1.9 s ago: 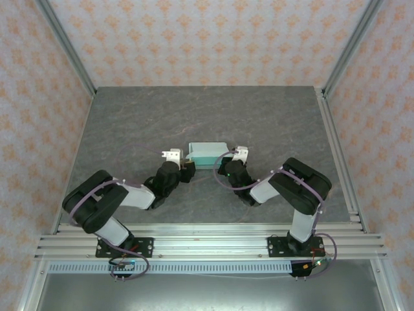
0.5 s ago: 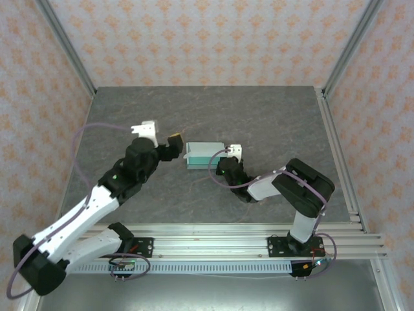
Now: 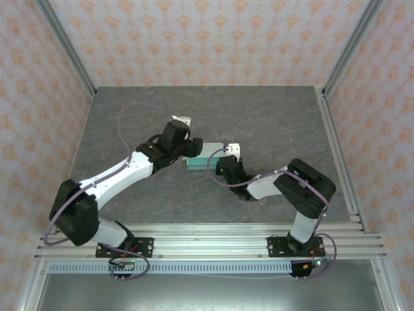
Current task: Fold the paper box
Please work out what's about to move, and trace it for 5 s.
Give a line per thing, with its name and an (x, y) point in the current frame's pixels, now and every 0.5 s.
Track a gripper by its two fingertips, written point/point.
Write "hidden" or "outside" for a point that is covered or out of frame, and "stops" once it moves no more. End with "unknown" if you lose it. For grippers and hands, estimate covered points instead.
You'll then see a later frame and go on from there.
robot's left gripper: (181, 139)/(198, 142) (188, 142)/(201, 145) (188, 145)/(201, 148) (188, 145)/(201, 148) (188, 145)/(201, 148) (186, 137)/(199, 140) (172, 143)/(192, 146) (179, 153)/(195, 154) (184, 156)/(198, 156) (187, 162)/(201, 163) (187, 165)/(201, 165)
robot's right gripper: (224, 156)/(225, 156) (223, 156)/(226, 156) (219, 159)/(231, 158) (217, 166)/(235, 163) (226, 170)/(244, 168) (234, 155)/(250, 156) (229, 148)/(243, 150) (225, 154)/(237, 155) (223, 155)/(235, 157) (224, 159)/(235, 161) (224, 160)/(234, 163)

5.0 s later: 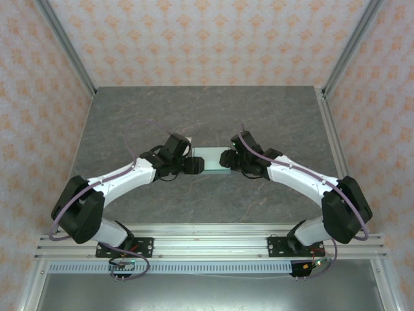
robot's left gripper: (187, 165)/(201, 165) (186, 165)/(203, 166) (186, 167)/(203, 168) (180, 160)/(201, 162) (182, 164)/(201, 166) (186, 165)/(204, 167) (191, 166)/(206, 167) (193, 168)/(204, 169) (188, 170)/(201, 172) (185, 161)/(201, 163) (184, 159)/(199, 161)
robot's right gripper: (224, 160)/(235, 163) (222, 160)/(234, 163) (222, 162)/(235, 165) (221, 161)/(237, 164) (218, 163)/(233, 166) (219, 166)/(234, 169) (217, 166)/(230, 170) (219, 167)/(228, 170) (218, 167)/(229, 170) (218, 160)/(230, 163) (219, 162)/(232, 165)

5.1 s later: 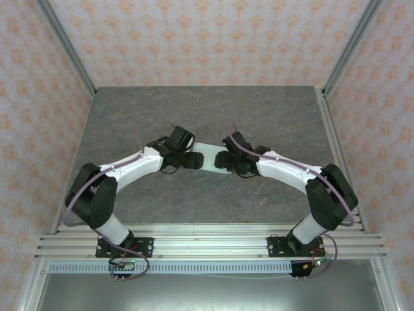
robot's left gripper: (184, 160)/(199, 161) (184, 163)/(198, 165) (184, 163)/(199, 165) (183, 165)/(199, 167) (186, 168)/(200, 170) (183, 159)/(200, 162) (187, 153)/(203, 156) (189, 152)/(203, 155) (182, 156)/(199, 157) (176, 170)/(195, 169) (182, 170)/(201, 172)
robot's right gripper: (219, 162)/(232, 165) (219, 165)/(232, 167) (219, 164)/(233, 167) (218, 166)/(232, 169) (217, 171)/(229, 174) (215, 170)/(228, 172) (215, 168)/(230, 171) (215, 169)/(229, 170) (215, 171)/(230, 173) stops

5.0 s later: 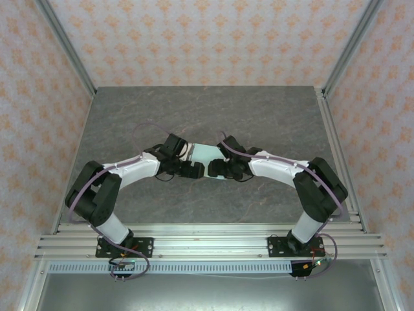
robot's left gripper: (182, 170)/(201, 172) (188, 170)/(204, 172) (190, 170)/(202, 171) (188, 165)/(201, 167) (188, 165)/(201, 167) (186, 167)/(200, 169) (186, 165)/(200, 167) (187, 160)/(201, 163) (186, 161)/(200, 164) stops
robot's right gripper: (212, 172)/(228, 174) (211, 172)/(224, 174) (215, 172)/(225, 173) (215, 170)/(227, 172) (216, 170)/(230, 171) (219, 168)/(231, 169) (217, 165)/(229, 166) (219, 161)/(232, 162) (218, 158)/(229, 160) stops

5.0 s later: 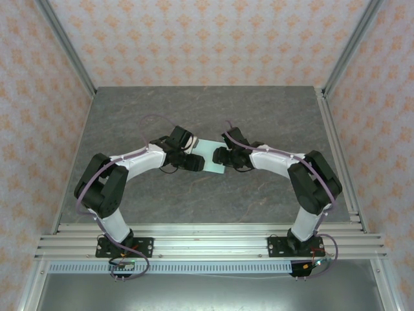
mint green paper box: (210, 156) (210, 156) (208, 154) (208, 153) (208, 152) (207, 151) (207, 150) (206, 148) (204, 149) stops
robot's left gripper: (188, 163)/(201, 166) (189, 165)/(200, 166) (188, 164)/(197, 165) (185, 162)/(197, 164) (183, 148)/(198, 151) (186, 132)/(200, 135) (185, 136)/(194, 136) (188, 136)/(195, 136) (189, 135)/(193, 135) stops
robot's right gripper: (216, 158)/(227, 160) (216, 158)/(227, 160) (216, 157)/(226, 159) (215, 156)/(225, 158) (214, 153)/(227, 156) (220, 161)/(231, 164) (218, 164)/(230, 166) (214, 156)/(225, 158) (215, 160)/(224, 161) (213, 161)/(220, 163) (211, 162)/(216, 165)

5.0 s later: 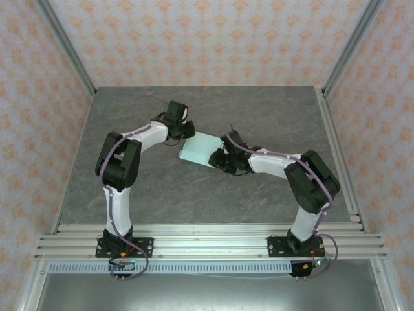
robot's left gripper: (190, 133)/(192, 133) (191, 133)/(192, 133) (191, 133)/(193, 133) (191, 133)/(193, 133) (191, 133)/(193, 133) (191, 133)/(193, 133) (191, 134)/(193, 133) (192, 134)/(193, 134) (192, 134)/(193, 134) (192, 134)/(193, 134) (184, 138)/(195, 137)
robot's right gripper: (211, 162)/(216, 165) (212, 158)/(222, 162) (212, 154)/(225, 157) (211, 158)/(222, 161) (212, 158)/(223, 160) (214, 159)/(222, 161) (216, 159)/(222, 161) (218, 160)/(224, 161) stops

